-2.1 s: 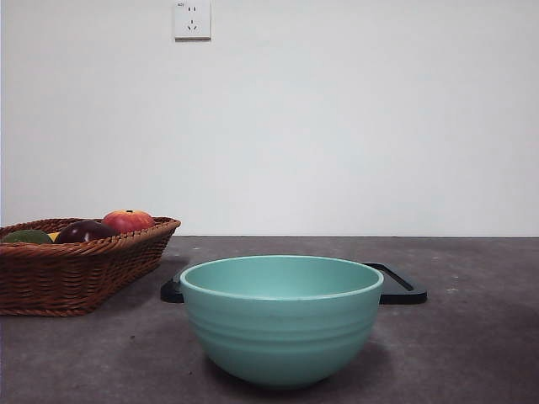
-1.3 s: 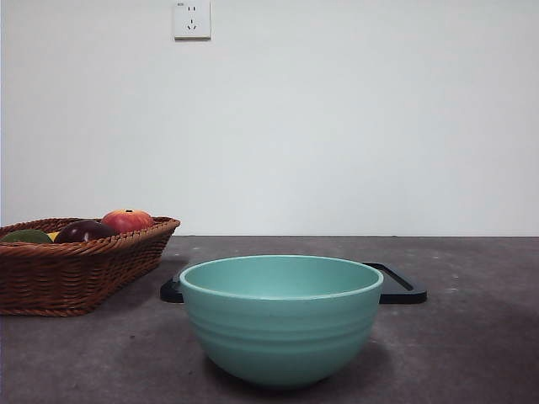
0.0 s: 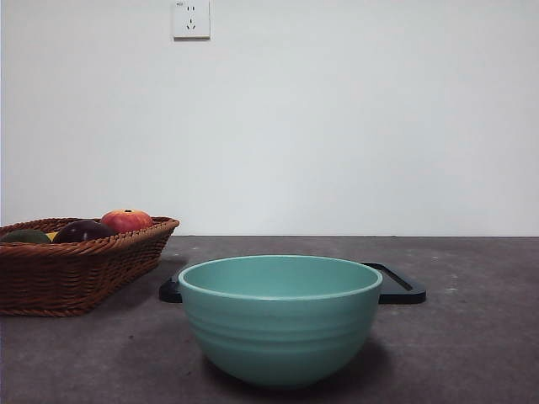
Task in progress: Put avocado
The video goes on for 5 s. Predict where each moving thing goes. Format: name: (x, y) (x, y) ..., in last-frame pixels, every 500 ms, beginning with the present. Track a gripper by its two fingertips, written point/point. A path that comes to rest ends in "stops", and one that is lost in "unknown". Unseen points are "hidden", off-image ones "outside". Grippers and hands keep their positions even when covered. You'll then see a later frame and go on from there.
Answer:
green avocado: (26, 250) (26, 250) (26, 250) (26, 250) (26, 250) (26, 250) (31, 212) (39, 149) (91, 82) (225, 97) (285, 235)
left gripper: outside outside outside (0, 74)/(18, 39) (0, 170)/(60, 148) (0, 254)/(68, 244) (9, 240)/(76, 230) (25, 180)/(82, 169) (82, 129)/(142, 103) (216, 153)/(280, 118) (263, 278)/(340, 264)
right gripper: outside (455, 0)/(484, 1) (473, 0)/(503, 25) (480, 0)/(514, 39) (480, 0)/(514, 39) (480, 0)/(514, 39) (480, 0)/(514, 39) (480, 0)/(514, 39) (492, 0)/(526, 50) (507, 0)/(537, 8) outside

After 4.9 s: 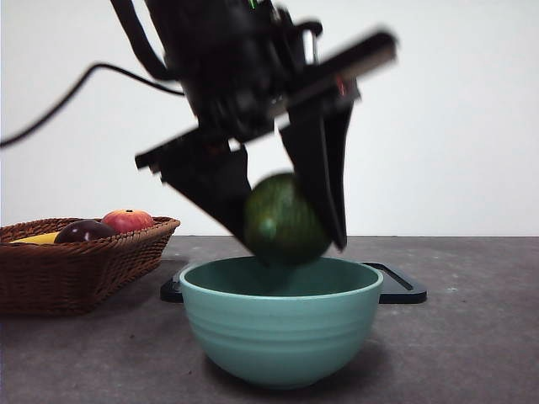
green avocado: (287, 221) (278, 287) (273, 290) (288, 309) (280, 310) (283, 310) (283, 310) (282, 310) (280, 310) (275, 308) (280, 279)
teal bowl: (281, 320) (281, 320) (281, 320) (280, 322) (280, 322) (280, 322) (280, 322) (280, 322) (280, 322) (279, 320) (281, 288)
left gripper: (267, 265)/(343, 250) (247, 325)/(329, 318) (242, 324)/(323, 322) (248, 284)/(365, 272) outside outside outside outside outside outside outside
right gripper: outside outside outside outside outside outside outside (372, 36)/(446, 121) (332, 201)/(423, 236) (332, 313)/(402, 314) (341, 285)/(349, 286)

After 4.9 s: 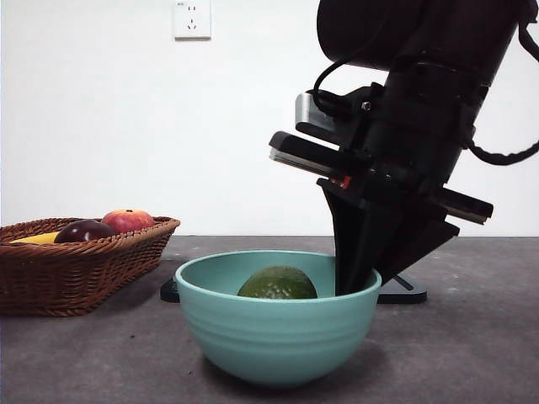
green avocado: (277, 306) (288, 215) (285, 242) (280, 252) stops
teal bowl: (279, 316) (287, 219) (285, 245) (280, 256) stops
right gripper: (344, 314)/(353, 315) (333, 214)/(338, 215) (324, 235)/(339, 237) (311, 223)/(363, 230) outside outside outside outside outside outside outside

